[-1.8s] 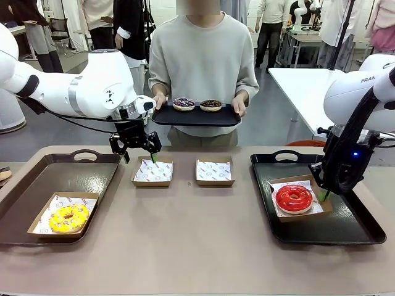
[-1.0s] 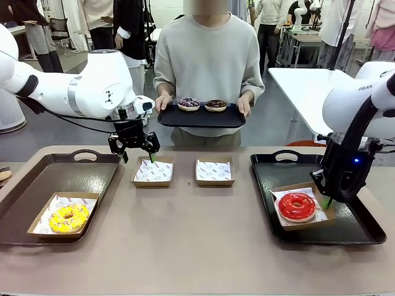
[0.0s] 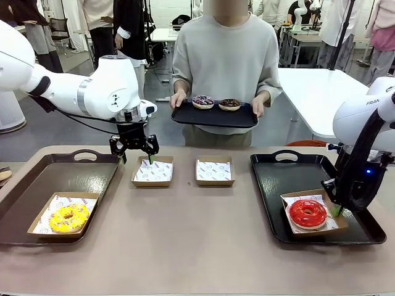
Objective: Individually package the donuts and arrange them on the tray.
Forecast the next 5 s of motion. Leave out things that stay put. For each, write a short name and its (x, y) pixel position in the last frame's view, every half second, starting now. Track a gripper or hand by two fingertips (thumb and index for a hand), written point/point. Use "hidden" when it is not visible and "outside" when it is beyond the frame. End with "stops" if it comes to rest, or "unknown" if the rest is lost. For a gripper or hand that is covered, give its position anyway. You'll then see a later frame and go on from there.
paper-lined cardboard box: (153, 172) (153, 172) (153, 172) (153, 172) (154, 172) (156, 168) (157, 152) (157, 129) stops
dark donut with pink and white sprinkles: (203, 102) (201, 102) (195, 104) (193, 104) (192, 104) (192, 103) (192, 103) (191, 104) (183, 111) (174, 118) (166, 124)
brown chocolate donut: (230, 105) (228, 105) (222, 106) (220, 106) (219, 105) (219, 105) (218, 105) (218, 106) (217, 107) stops
small black serving tray: (215, 113) (213, 114) (207, 115) (206, 115) (204, 115) (204, 115) (204, 115) (204, 117) stops
hand on the left: (178, 106)/(175, 110) (176, 106)/(173, 110) (170, 108)/(167, 112) (167, 109)/(165, 113) (167, 109)/(164, 113) (167, 108)/(164, 112) (178, 102)/(173, 107) (197, 94)/(189, 100) (192, 104)/(182, 109) (188, 114)/(175, 118) (182, 121)/(168, 125)
hand on the right: (255, 113)/(259, 117) (253, 114)/(257, 118) (248, 115)/(251, 118) (246, 114)/(249, 118) (245, 114)/(249, 118) (244, 114)/(248, 118) (244, 115)/(248, 119) (244, 117)/(248, 120) (243, 117)/(247, 121) stops
robot's left gripper: (151, 163)/(126, 163) (150, 166)/(125, 166) (141, 169)/(135, 170) (138, 171)/(137, 171) (138, 171)/(138, 171) (139, 168)/(139, 168) (139, 146)/(139, 146) (139, 125)/(138, 125) (142, 124)/(141, 124) stops
robot's right gripper: (337, 213)/(337, 213) (337, 213)/(337, 213) (351, 213)/(324, 209) (354, 212)/(322, 208) (352, 212)/(321, 207) (350, 212)/(320, 204) (380, 199)/(369, 175) outside outside stops

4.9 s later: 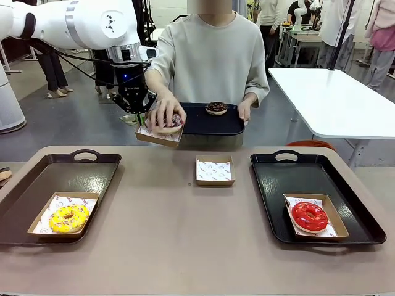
paper-lined cardboard box: (159, 130) (160, 130) (160, 131) (155, 128) (140, 120) (119, 120) (92, 140) (84, 149) (84, 149) (78, 153) (65, 158)
dark donut with pink and white sprinkles: (167, 123) (165, 126) (164, 128) (157, 127) (143, 120) (123, 119) (97, 139) (89, 149) (89, 150) (84, 153) (70, 158)
brown chocolate donut: (216, 108) (213, 109) (210, 109) (207, 109) (203, 108) (202, 108) (209, 107) (215, 107) (218, 107) stops
small black serving tray: (202, 118) (199, 119) (196, 119) (193, 118) (189, 117) (188, 116) (195, 116) (201, 116) (204, 115) stops
hand on the left: (185, 121)/(169, 126) (173, 118)/(163, 122) (162, 114)/(157, 118) (154, 112)/(152, 115) (151, 110)/(148, 114) (150, 109)/(147, 113) (156, 111)/(153, 115) (162, 111)/(159, 114) (165, 110)/(162, 114) stops
hand on the right: (241, 118)/(245, 123) (238, 118)/(242, 122) (235, 118)/(239, 122) (232, 118)/(235, 121) (228, 116)/(231, 120) (227, 115)/(231, 119) (235, 115)/(238, 118) (241, 115)/(245, 118) (245, 115)/(248, 119) stops
robot's left gripper: (142, 124)/(141, 124) (142, 124)/(141, 124) (142, 124)/(141, 124) (142, 124)/(141, 124) (136, 120)/(136, 120) (94, 115)/(94, 115) (71, 138)/(70, 138) (63, 146)/(63, 146) (63, 147)/(63, 147) (62, 149)/(61, 149) (44, 153)/(43, 153)
robot's right gripper: outside outside outside outside outside (349, 152)/(336, 126) (288, 146)/(266, 130) (275, 156)/(250, 144) (276, 156)/(252, 144) (277, 154)/(251, 145) (256, 156)/(230, 152)

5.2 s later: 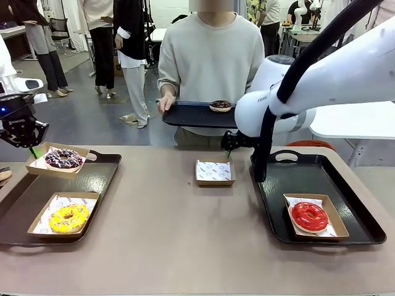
paper-lined cardboard box: (58, 161) (56, 167) (56, 167) (59, 168) (63, 171) (64, 172) stops
paper-lined cardboard box: (215, 171) (215, 171) (215, 171) (215, 171) (215, 171) (215, 171) (215, 171) (214, 172) (213, 172) (213, 166) (214, 150)
dark donut with pink and white sprinkles: (64, 160) (61, 168) (62, 167) (64, 169) (68, 172) stops
hand on the left: (167, 109)/(164, 113) (167, 110)/(164, 114) (166, 110)/(163, 114) (166, 110)/(163, 114) (165, 110)/(162, 114) (165, 110)/(162, 114) (165, 110)/(162, 114) (166, 110)/(162, 114) (166, 109)/(162, 113) (174, 107)/(170, 112) (192, 103)/(188, 110)
robot's left gripper: (39, 157)/(38, 158) (36, 165)/(35, 165) (36, 165)/(36, 165) (40, 166)/(40, 166) (44, 168)/(44, 168) (46, 170)/(46, 170) (51, 169)/(43, 170) (57, 167)/(35, 169) (61, 161)/(34, 165) (63, 138)/(42, 155) (10, 139)/(5, 166)
robot's right gripper: (253, 158)/(228, 156) (246, 164)/(222, 163) (243, 168)/(219, 167) (243, 168)/(219, 167) (243, 168)/(219, 167) (242, 168)/(219, 167) (233, 170)/(226, 169) (232, 169)/(228, 169) (230, 168)/(230, 168) (230, 158)/(230, 158) (233, 134)/(233, 134)

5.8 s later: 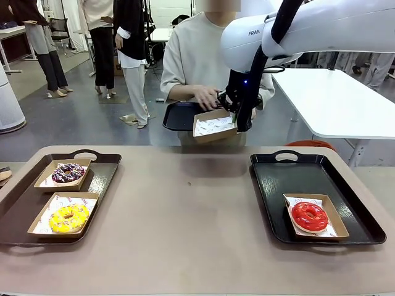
paper-lined cardboard box: (215, 126) (215, 126) (215, 125) (215, 128) (224, 131) (234, 134) (243, 137) (286, 153) (294, 164) (281, 168) (277, 168)
brown chocolate donut: (222, 105) (225, 105) (206, 94) (212, 125) (221, 129) (230, 133) (239, 138) (280, 154) (288, 165) (276, 170) (273, 168)
small black serving tray: (207, 117) (210, 118) (209, 123) (207, 124) (203, 124) (198, 125) (194, 125) (196, 123) (215, 120) (248, 109) (276, 101)
hand on the left: (221, 97)/(217, 107) (228, 101)/(222, 109) (217, 90)/(211, 97) (226, 117)/(224, 128) (203, 118)/(200, 126) (179, 119)/(175, 125) (156, 120)/(151, 123) (156, 120)/(152, 123) (175, 120)/(172, 125) (215, 113)/(212, 118) (253, 109)/(251, 113)
hand on the right: (249, 116)/(252, 120) (253, 118)/(256, 121) (251, 120)/(254, 123) (249, 120)/(252, 124) (245, 121)/(248, 124) (240, 121)/(244, 124) (235, 122)/(240, 124) (236, 120)/(239, 123) (253, 112)/(249, 114) (273, 97)/(268, 100) (283, 87)/(278, 90)
robot's right gripper: (235, 121)/(235, 121) (235, 120)/(235, 120) (235, 120)/(235, 120) (235, 120)/(235, 120) (235, 121)/(235, 120) (235, 121)/(235, 120) (264, 131)/(263, 131) (307, 148)/(307, 148) (313, 158)/(312, 158) (299, 164)/(299, 163) (299, 163)/(291, 162)

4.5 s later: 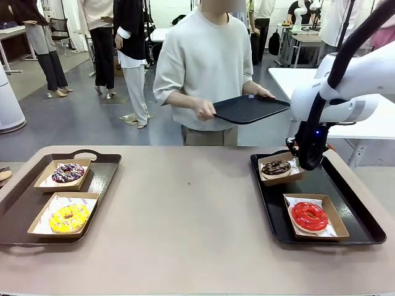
small black serving tray: (248, 109) (276, 101) (302, 101) (323, 108) (330, 111) (334, 112) (337, 114) stops
hand on the left: (215, 113)/(212, 118) (253, 109)/(251, 113) (288, 109)/(286, 115) (310, 113)/(312, 119) (322, 116)/(326, 122) (331, 119)/(336, 124) (341, 122)/(347, 127) (343, 122)/(349, 128) stops
hand on the right: (273, 97)/(268, 100) (283, 87)/(278, 90) (290, 84)/(287, 88) (298, 90)/(301, 92) (304, 92)/(310, 95) (310, 95)/(316, 97) (316, 97)/(323, 99) (317, 97)/(324, 99) stops
robot's right gripper: (299, 164)/(299, 163) (299, 163)/(291, 162) (306, 162)/(287, 160) (310, 157)/(285, 154) (318, 152)/(288, 142) (333, 167)/(299, 158) (333, 165)/(299, 157) (333, 165)/(299, 157) (333, 165)/(299, 156) (364, 143)/(350, 116) (376, 178)/(378, 154)

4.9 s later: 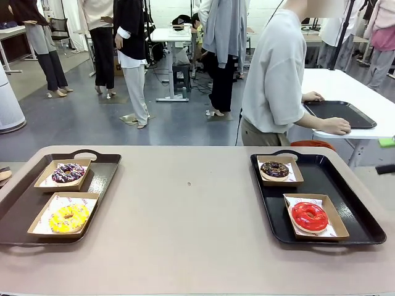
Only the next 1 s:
robot's right gripper: (377, 169)/(379, 144) (375, 184)/(377, 162) (372, 179)/(375, 156)

